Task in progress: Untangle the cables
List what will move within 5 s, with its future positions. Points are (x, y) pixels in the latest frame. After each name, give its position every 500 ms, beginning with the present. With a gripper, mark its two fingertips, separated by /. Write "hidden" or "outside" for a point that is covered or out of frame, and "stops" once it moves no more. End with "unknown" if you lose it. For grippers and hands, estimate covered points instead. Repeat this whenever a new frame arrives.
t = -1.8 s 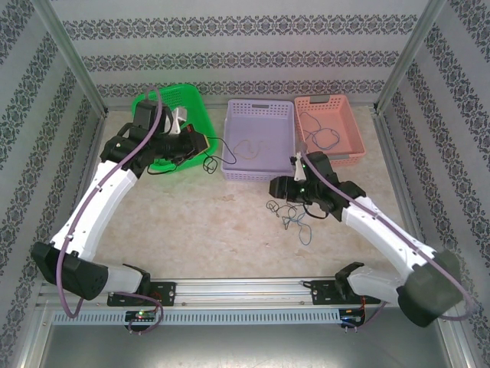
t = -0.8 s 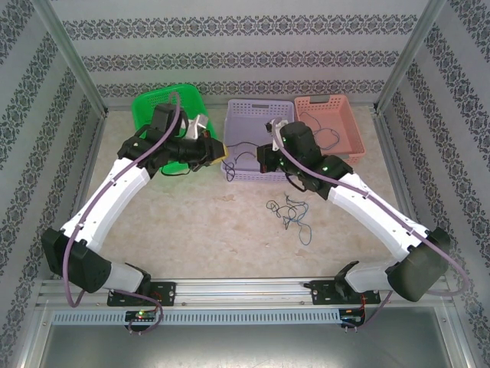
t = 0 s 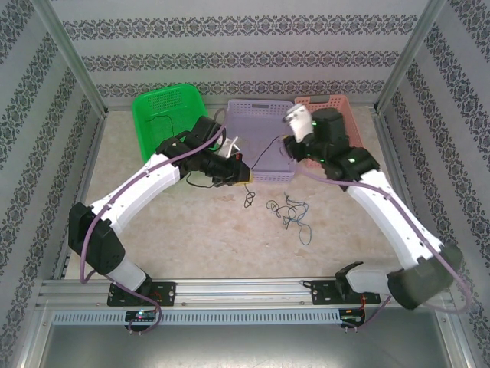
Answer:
black cable: (259, 169) (266, 173) (265, 169) (264, 166) (264, 164) (264, 163) (263, 157) (242, 145) (234, 145) (232, 144) (237, 132)
robot's left gripper: (251, 181)/(252, 181) (255, 167)/(255, 167) (256, 166)/(256, 165) (256, 159)/(256, 159) (257, 156)/(257, 156) (257, 156)/(257, 156) (254, 154)/(255, 154) (228, 118)/(229, 118) (228, 114)/(228, 114) (228, 112)/(228, 112) (228, 109)/(228, 109)
robot's right gripper: (283, 139)/(296, 130) (300, 169)/(305, 179) (282, 185)/(283, 193) (264, 182)/(263, 190) (262, 179)/(260, 188) (259, 176)/(257, 181) (267, 176)/(267, 177) (256, 191)/(256, 191) (234, 209)/(234, 209) (225, 207)/(225, 207) (253, 183)/(263, 183)

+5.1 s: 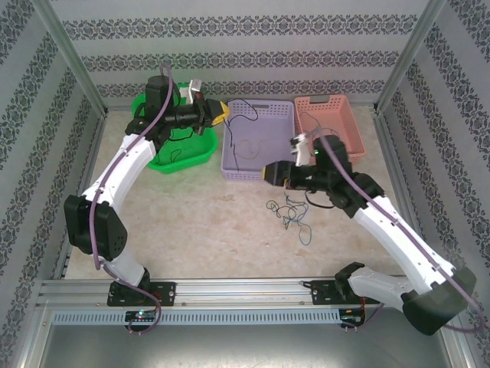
black cable: (239, 129) (252, 152) (256, 169) (262, 160) (268, 152) (262, 156) (264, 156) (263, 163) (263, 165) (263, 195) (261, 185)
robot's left gripper: (228, 111)/(228, 111) (244, 138)/(245, 138) (259, 157)/(259, 157) (231, 140)/(237, 129) (241, 142)/(238, 116) (250, 144)/(246, 119) (251, 146)/(246, 120) (254, 148)/(252, 130) (253, 147)/(252, 139) (234, 125)/(234, 125) (239, 155)/(236, 132)
robot's right gripper: (261, 174)/(271, 175) (269, 131)/(271, 151) (261, 132)/(261, 133) (266, 119)/(265, 120) (247, 128)/(247, 129) (240, 142)/(240, 142) (243, 144)/(243, 144) (237, 152)/(237, 152) (237, 153)/(237, 153) (239, 177)/(239, 177) (246, 171)/(246, 171)

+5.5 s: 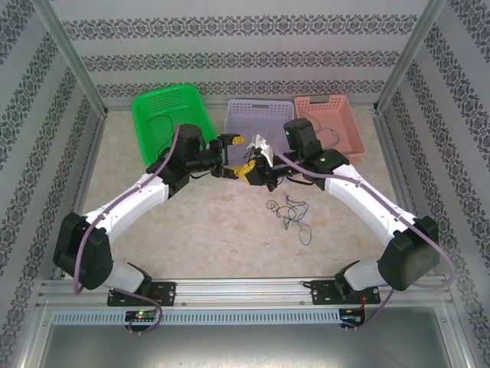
black cable: (260, 175) (262, 175) (262, 175) (258, 167) (239, 145) (232, 154) (233, 164) (235, 169) (240, 170) (241, 172) (218, 145)
robot's left gripper: (246, 165)/(245, 143) (249, 161)/(248, 148) (250, 152)/(250, 152) (240, 126)/(240, 126) (232, 108)/(232, 108) (236, 114)/(236, 114) (243, 128)/(243, 128) (243, 134)/(243, 134) (251, 137)/(251, 137) (260, 147)/(260, 147) (231, 119)/(231, 119)
robot's right gripper: (240, 176)/(240, 176) (240, 179)/(241, 178) (241, 180)/(241, 179) (237, 184)/(237, 184) (233, 174)/(237, 173) (250, 120)/(253, 136) (242, 111)/(237, 132) (252, 115)/(251, 115) (254, 107)/(254, 108) (254, 113)/(256, 115) (290, 115)/(304, 124)

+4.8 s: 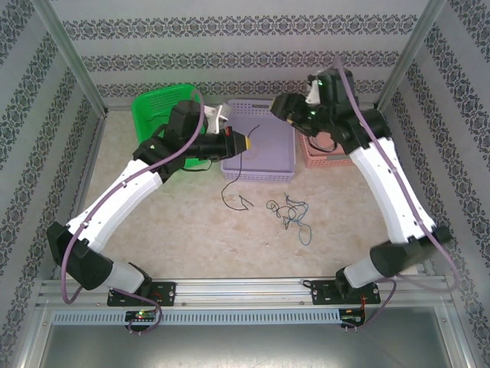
black cable: (237, 175) (188, 100) (171, 98) (173, 134) (173, 140) stops
robot's left gripper: (249, 145)/(249, 145) (187, 59)/(187, 59) (167, 58)/(167, 58) (172, 102)/(172, 102) (168, 107)/(177, 96) (179, 88)/(189, 79) (240, 203)/(247, 200) (256, 210)/(265, 207) (258, 211)/(269, 208) (262, 212)/(276, 206) (274, 208)/(274, 208)
robot's right gripper: (273, 108)/(288, 118) (288, 128)/(302, 137) (286, 134)/(299, 141) (282, 143)/(295, 151) (295, 152)/(309, 161) (311, 198)/(321, 205) (301, 222)/(310, 227) (298, 204)/(307, 202) (295, 206)/(302, 202) (301, 200)/(301, 200) (305, 200)/(306, 200)

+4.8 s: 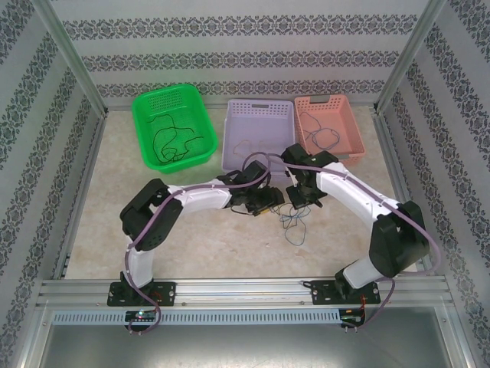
black cable: (285, 212) (267, 204) (249, 195) (249, 193) (250, 195) (246, 194) (246, 196) (249, 199) (244, 204) (227, 209) (224, 210)
blue cable: (295, 222) (294, 211) (293, 201) (287, 194) (280, 198) (277, 197) (279, 188) (287, 164) (302, 140) (331, 116) (330, 74)
robot's left gripper: (269, 209)/(281, 204) (245, 210)/(245, 210) (183, 210)/(184, 210) (184, 207)/(193, 201) (246, 173)/(260, 170) (270, 175)/(285, 177) (259, 177)/(259, 177) (215, 193)/(215, 193) (184, 203)/(184, 203) (179, 192)/(193, 188) (197, 151)/(213, 147)
robot's right gripper: (304, 202)/(304, 202) (317, 182)/(318, 182) (324, 160)/(324, 160) (304, 161)/(304, 161) (292, 163)/(292, 163) (289, 161)/(289, 162) (298, 156)/(298, 156) (334, 121)/(334, 121) (366, 81)/(366, 81) (380, 53)/(380, 53) (361, 35)/(361, 35)

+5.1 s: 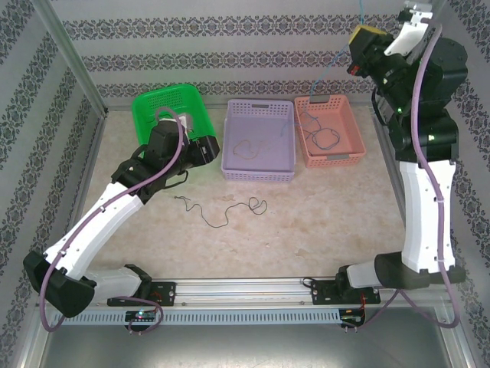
blue cable: (328, 65) (334, 72) (340, 78) (343, 85) (345, 92) (329, 126) (323, 135) stops
robot's left gripper: (199, 148)/(215, 144) (214, 148)/(230, 146) (229, 114)/(245, 117) (234, 121)/(249, 123) (237, 121)/(252, 123) (239, 123)/(254, 125) (243, 126)/(259, 127) (220, 140)/(238, 137) (163, 204)/(176, 192) (170, 200)/(180, 190) (168, 195)/(178, 185)
robot's right gripper: (359, 29)/(359, 29) (371, 7)/(372, 7) (369, 30)/(369, 30) outside (387, 11)/(387, 11) (353, 75)/(354, 75) (335, 113)/(335, 114) (336, 106)/(347, 113) (269, 163)/(280, 164) (261, 207)/(272, 204) (255, 204)/(263, 199)

